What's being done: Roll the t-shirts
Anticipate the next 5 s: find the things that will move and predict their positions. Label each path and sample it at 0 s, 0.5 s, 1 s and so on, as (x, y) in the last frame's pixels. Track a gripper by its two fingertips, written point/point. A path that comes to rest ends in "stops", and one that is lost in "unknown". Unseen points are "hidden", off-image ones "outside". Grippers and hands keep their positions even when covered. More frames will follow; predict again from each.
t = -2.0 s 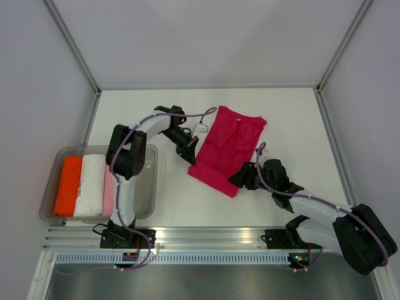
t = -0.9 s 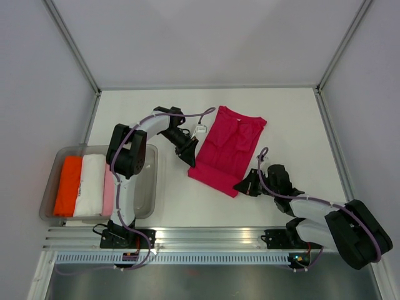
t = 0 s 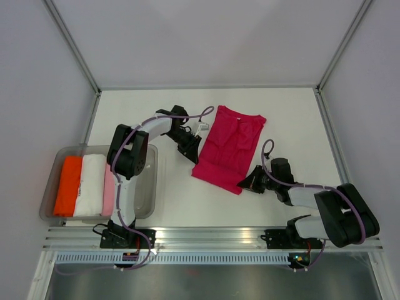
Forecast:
crimson t-shirt: (229, 150) (230, 149) (230, 149) (230, 149) (230, 149) (230, 149) (230, 149) (228, 153) (225, 159) (224, 158) (223, 156)
robot's left gripper: (196, 161)/(198, 163) (191, 146)/(195, 152) (200, 169)/(194, 186) (201, 167)/(197, 178) (200, 172)/(200, 172) (200, 171)/(200, 171) (199, 172)/(199, 172) (197, 173)/(197, 173) (189, 183)/(189, 183) (194, 168)/(194, 168) (194, 162)/(194, 162)
robot's right gripper: (238, 185)/(238, 185) (240, 182)/(240, 182) (241, 182)/(241, 182) (241, 182)/(242, 183) (248, 159)/(254, 157) (234, 189)/(238, 179) (234, 193)/(238, 181) (237, 191)/(237, 191) (236, 196)/(236, 196) (238, 185)/(239, 183) (241, 161)/(244, 159)

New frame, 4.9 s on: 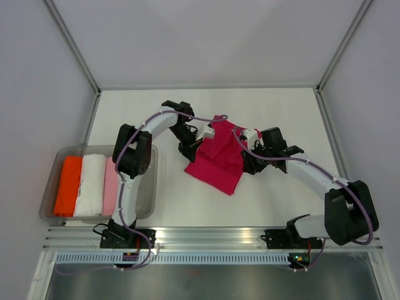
crimson t-shirt: (223, 156) (223, 156) (223, 155) (223, 155) (223, 155) (224, 154) (224, 154) (225, 153) (225, 153) (218, 158) (212, 161)
robot's left gripper: (194, 162)/(194, 162) (194, 164)/(194, 164) (192, 164)/(192, 165) (185, 154)/(187, 161) (190, 166)/(183, 182) (195, 164)/(188, 176) (194, 166)/(194, 166) (194, 168)/(194, 168) (193, 167)/(193, 167) (189, 175)/(189, 175) (188, 171)/(188, 171)
robot's right gripper: (242, 170)/(247, 166) (216, 170)/(216, 170) (214, 173)/(214, 173) (220, 172)/(220, 172) (221, 171)/(221, 171) (220, 172)/(220, 172) (228, 160)/(229, 158) (232, 192)/(235, 182) (229, 195)/(233, 183) (232, 191)/(232, 191) (233, 187)/(233, 187)

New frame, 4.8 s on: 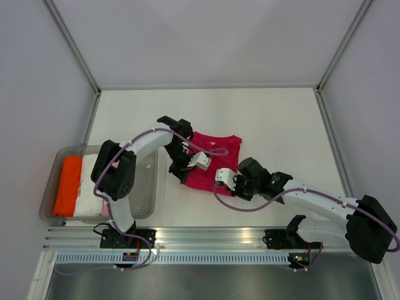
robot's left gripper: (185, 182)/(185, 182) (186, 167)/(186, 167) (185, 172)/(185, 172) (187, 161)/(187, 161) (190, 159)/(190, 159) (190, 160)/(190, 160) (189, 159)/(190, 162) (187, 148)/(189, 153) (191, 157)/(187, 171) (194, 154)/(189, 169) (193, 160)/(185, 174)
robot's right gripper: (234, 193)/(234, 193) (234, 176)/(234, 176) (231, 182)/(231, 182) (233, 180)/(233, 180) (238, 171)/(240, 170) (212, 164)/(212, 164) (202, 164)/(202, 164) (207, 160)/(207, 160) (210, 157)/(210, 157) stops

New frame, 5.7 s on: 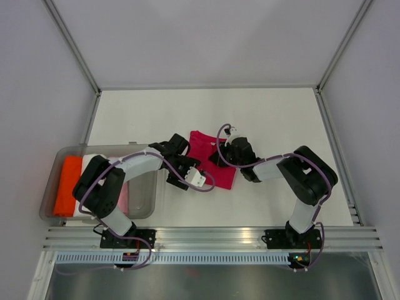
crimson t-shirt: (211, 161) (210, 159) (209, 158) (208, 158) (206, 162) (200, 176) (198, 168) (196, 166) (196, 166) (196, 169) (198, 175)
robot's left gripper: (190, 169)/(182, 184) (189, 170)/(189, 170) (188, 167)/(188, 167) (188, 170)/(188, 170) (187, 173)/(187, 173) (181, 179)/(181, 179) (179, 173)/(179, 173) (177, 169)/(177, 169) (177, 169)/(177, 169) (177, 169)/(177, 169) (176, 173)/(176, 176)
robot's right gripper: (209, 158)/(209, 158) (223, 143)/(228, 138) (233, 186)/(236, 176) (226, 190)/(229, 179) (230, 182)/(230, 182) (228, 194)/(228, 194) (226, 175)/(230, 170) (221, 178)/(228, 164) (216, 175)/(218, 171) (216, 177)/(216, 177) (219, 187)/(219, 187)

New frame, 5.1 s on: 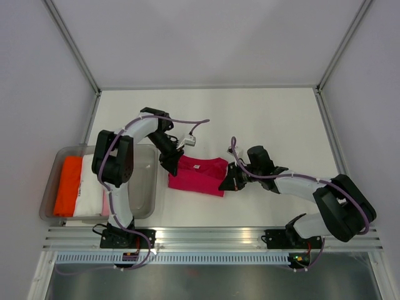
crimson t-shirt: (198, 176) (200, 175) (203, 176) (205, 179) (206, 181) (207, 177) (207, 175) (207, 173) stops
robot's left gripper: (177, 171)/(176, 176) (176, 166)/(175, 173) (177, 176)/(177, 180) (179, 182)/(179, 182) (182, 177)/(182, 177) (182, 168)/(182, 169) (179, 153)/(181, 159) (190, 165)/(186, 180) (189, 165)/(185, 180) (190, 169)/(186, 181) (188, 173)/(188, 173)
robot's right gripper: (219, 188)/(219, 188) (222, 184)/(222, 184) (223, 187)/(223, 187) (226, 191)/(226, 191) (228, 194)/(228, 194) (229, 188)/(229, 188) (229, 184)/(229, 184) (228, 181)/(228, 181) (227, 181)/(227, 181) (227, 179)/(227, 179) (234, 163)/(239, 161)

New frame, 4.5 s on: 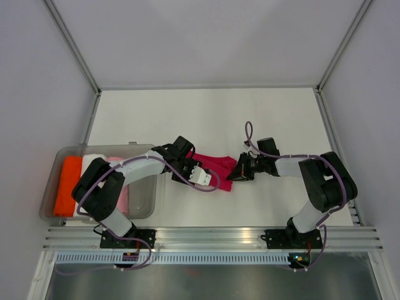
crimson t-shirt: (209, 171) (207, 171) (202, 173) (198, 174) (198, 176) (198, 187) (197, 188) (199, 189) (200, 187) (203, 187) (204, 187)
robot's left gripper: (190, 169)/(186, 179) (188, 172)/(188, 172) (184, 174)/(184, 174) (182, 175)/(182, 175) (181, 176)/(181, 177) (179, 178)/(178, 181) (179, 177)/(178, 180) (182, 159)/(178, 173) (177, 155)/(178, 164) (173, 175)/(177, 189) (178, 183)/(178, 183)
robot's right gripper: (227, 179)/(227, 179) (235, 161)/(241, 159) (225, 184)/(231, 169) (224, 187)/(228, 171) (224, 179)/(224, 179) (222, 193)/(222, 193) (222, 199)/(222, 199) (224, 201)/(224, 201) (224, 199)/(224, 199) (227, 200)/(227, 200) (228, 200)/(228, 200)

